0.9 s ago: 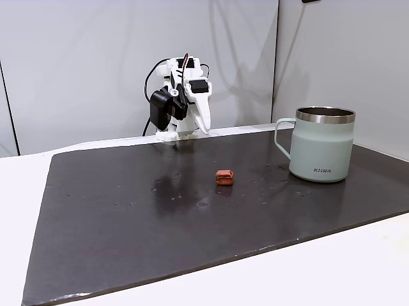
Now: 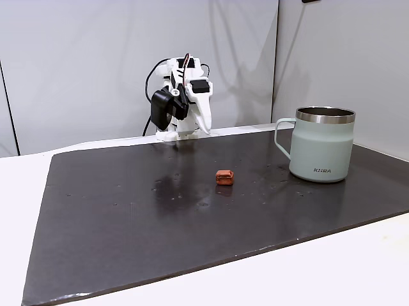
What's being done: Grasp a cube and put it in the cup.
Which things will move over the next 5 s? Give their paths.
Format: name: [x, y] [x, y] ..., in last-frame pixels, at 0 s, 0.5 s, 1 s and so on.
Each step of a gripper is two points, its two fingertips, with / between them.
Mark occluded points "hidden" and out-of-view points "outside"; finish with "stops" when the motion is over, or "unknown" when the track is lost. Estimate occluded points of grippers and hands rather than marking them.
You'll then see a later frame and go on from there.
white robot gripper: [209, 133]/[208, 132] [214, 115]/[212, 114] [218, 108]/[216, 107] [220, 121]/[218, 119] [221, 133]/[220, 131] [221, 144]/[221, 142] [216, 155]/[219, 150] [212, 166]/[218, 158] [215, 178]/[221, 168] [222, 189]/[225, 175] [223, 185]/[225, 177]

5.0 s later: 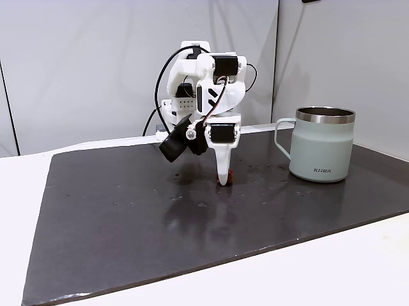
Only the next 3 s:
small red-orange cube: [224, 178] [224, 165] [224, 114] [246, 73] [300, 62] [320, 89] [324, 89]
white robot gripper: [223, 185]/[225, 177] [224, 172]/[225, 164] [223, 118]/[224, 113] [247, 74]/[243, 72] [306, 61]/[295, 62] [328, 89]/[314, 89] [333, 87]/[315, 90]

